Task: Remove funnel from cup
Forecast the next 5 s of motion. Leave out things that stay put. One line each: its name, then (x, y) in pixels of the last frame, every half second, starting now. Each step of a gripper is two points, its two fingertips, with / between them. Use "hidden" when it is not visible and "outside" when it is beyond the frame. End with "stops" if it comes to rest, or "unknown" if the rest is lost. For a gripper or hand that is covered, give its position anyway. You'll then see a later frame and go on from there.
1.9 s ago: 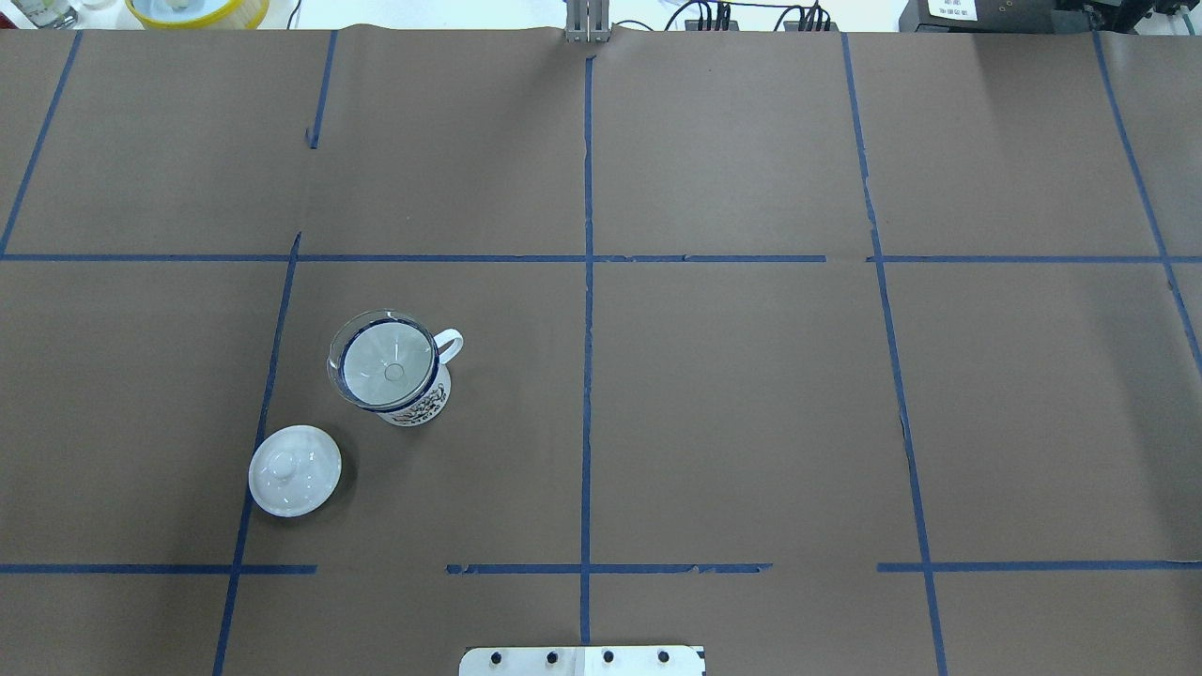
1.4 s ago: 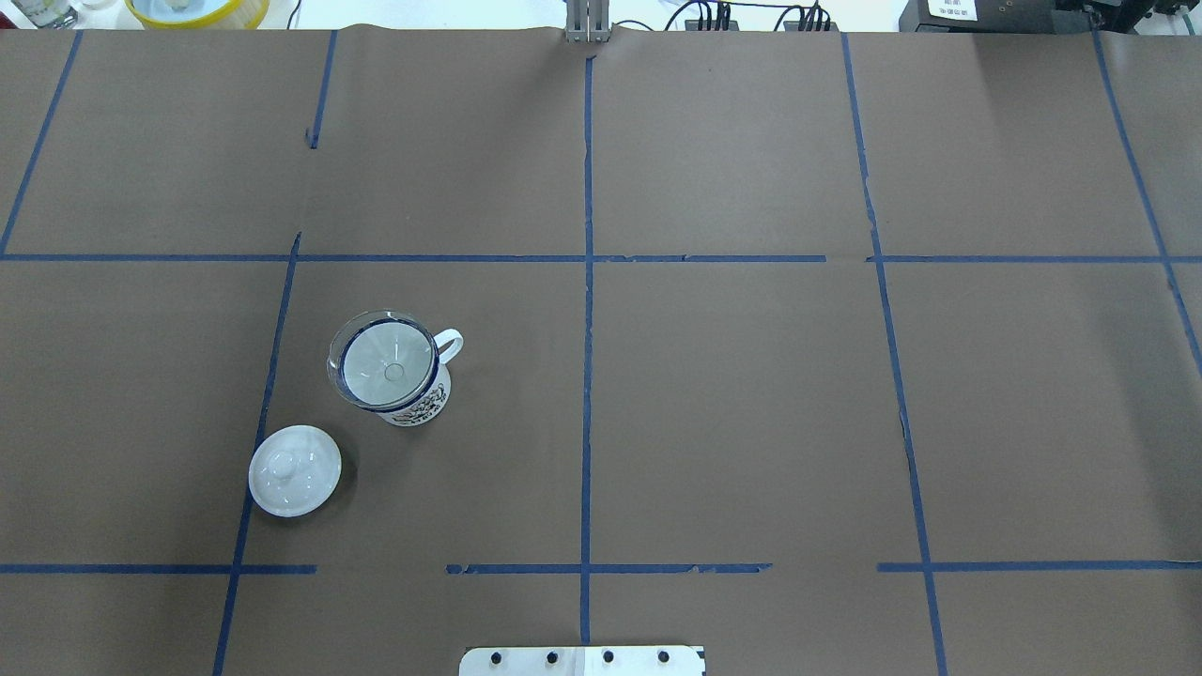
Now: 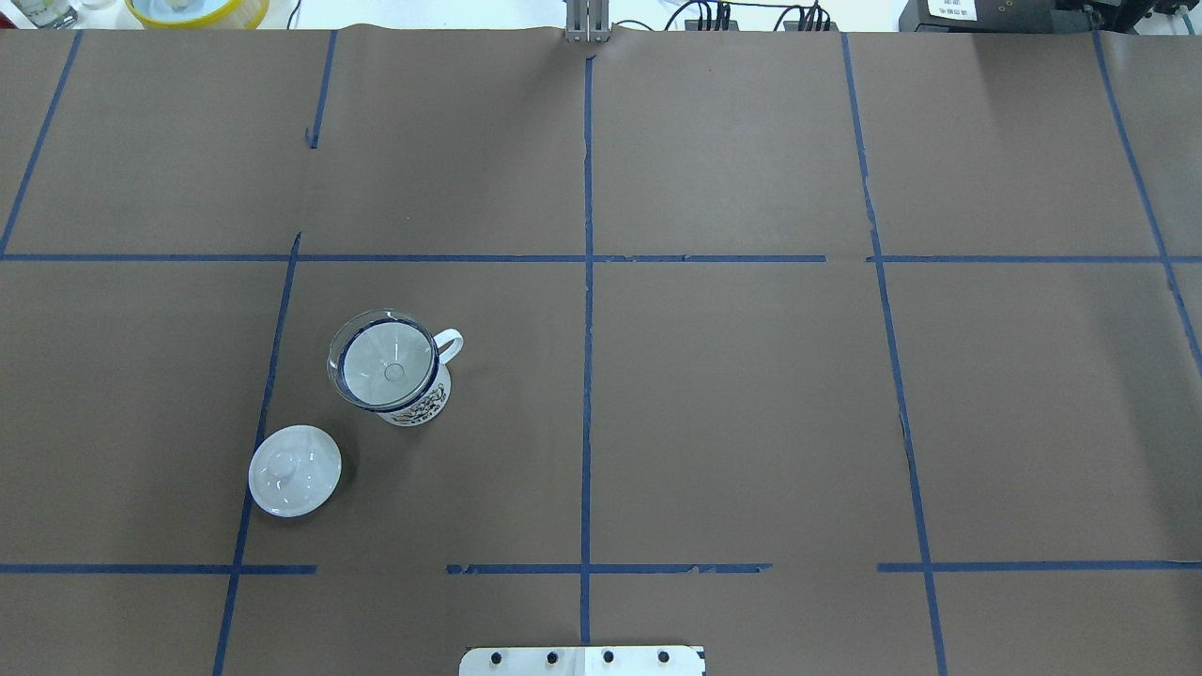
clear glass funnel: (383, 362) (383, 362) (383, 362) (383, 362) (383, 362) (383, 364) (369, 352) (338, 314) (341, 178) (355, 100) (344, 124)
robot's left gripper: outside (65, 139)/(144, 125) (285, 216)/(363, 194) (378, 305)/(455, 288) (396, 351)/(469, 339) (424, 357)/(445, 354) (426, 349)/(429, 348) (393, 290)/(396, 289) (382, 125)/(385, 123) (368, 49)/(369, 46) (352, 85)/(353, 83)

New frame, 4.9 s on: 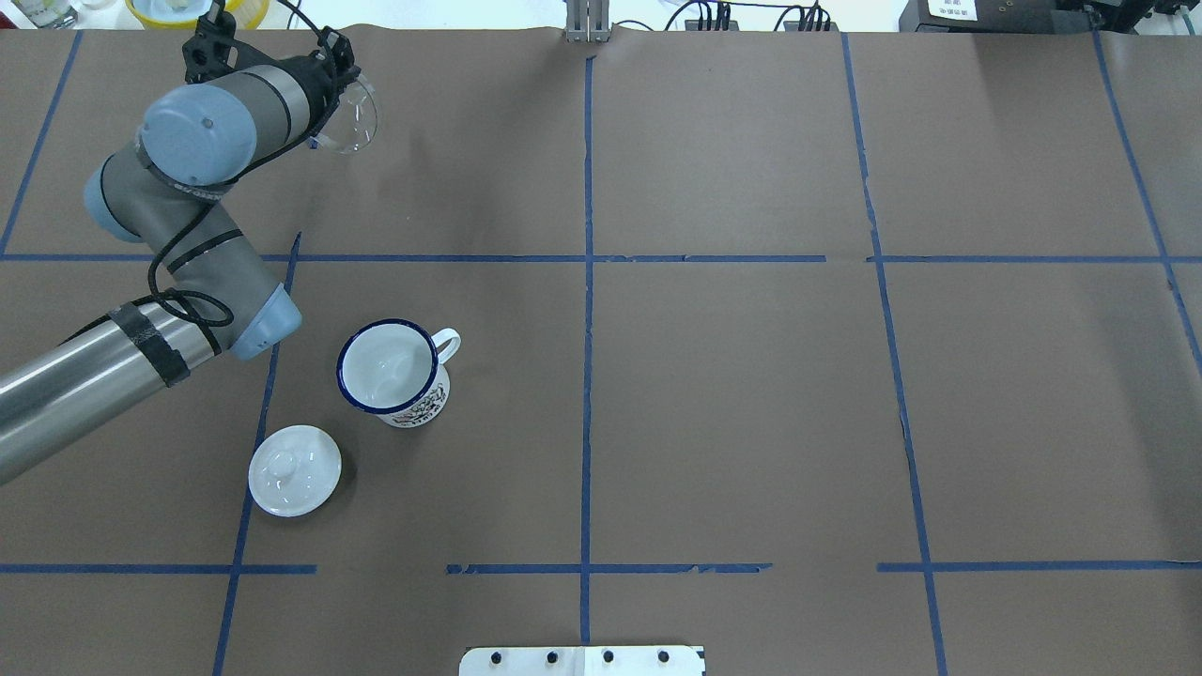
clear glass funnel: (342, 116) (349, 143) stops
robot's left gripper: (350, 71)/(351, 68) (360, 110)/(361, 106) (352, 117)/(368, 86) (314, 122)/(365, 81) (191, 185)/(267, 156) (139, 357)/(222, 337) (211, 417)/(289, 406) (238, 435)/(314, 429) (246, 450)/(321, 447) stops

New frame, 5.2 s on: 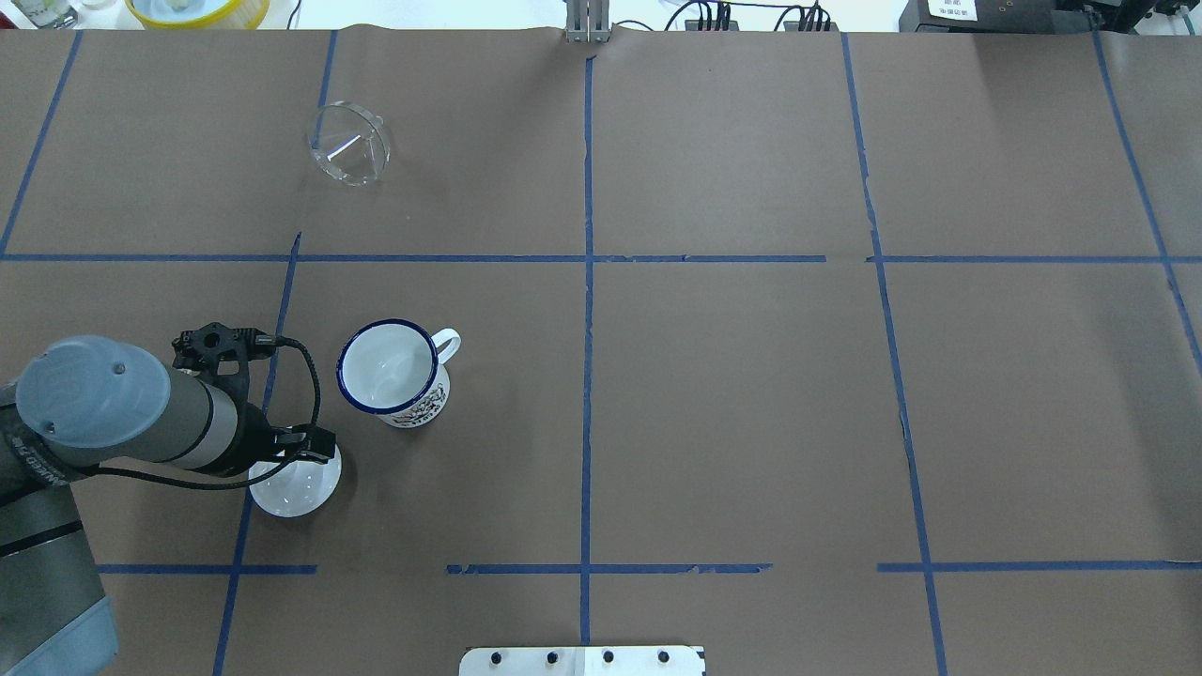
white lid with knob: (295, 469) (295, 470) (296, 471) (283, 471) (255, 441) (300, 395) (369, 359) (380, 355) stops
robot's left gripper: (246, 457)/(319, 454) (260, 459)/(310, 457) (271, 462)/(300, 460) (259, 459)/(288, 458) (195, 440)/(227, 437) (280, 374)/(314, 370) (346, 342)/(378, 338) (354, 338)/(386, 334) stops

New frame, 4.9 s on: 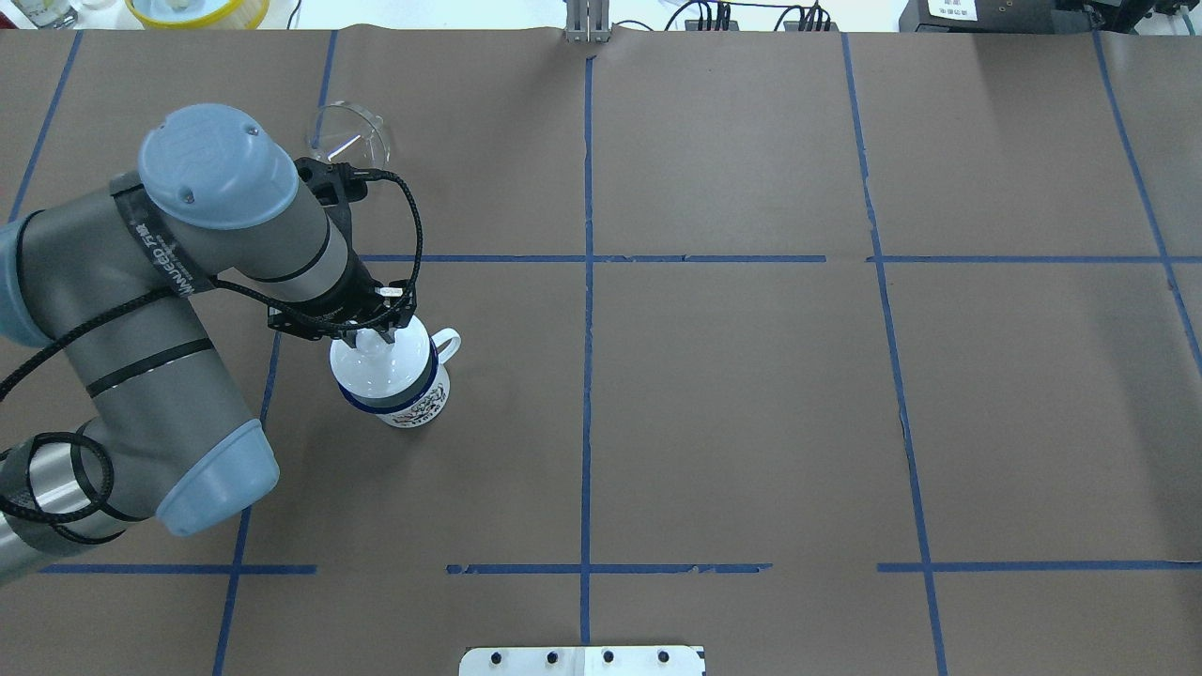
robot's left gripper: (355, 339)/(386, 335) (357, 340)/(388, 336) (359, 344)/(390, 340) (360, 344)/(390, 341) (358, 345)/(389, 342) (358, 345)/(389, 342) (335, 345)/(407, 337) (248, 273)/(332, 277) outside/(23, 196) outside outside

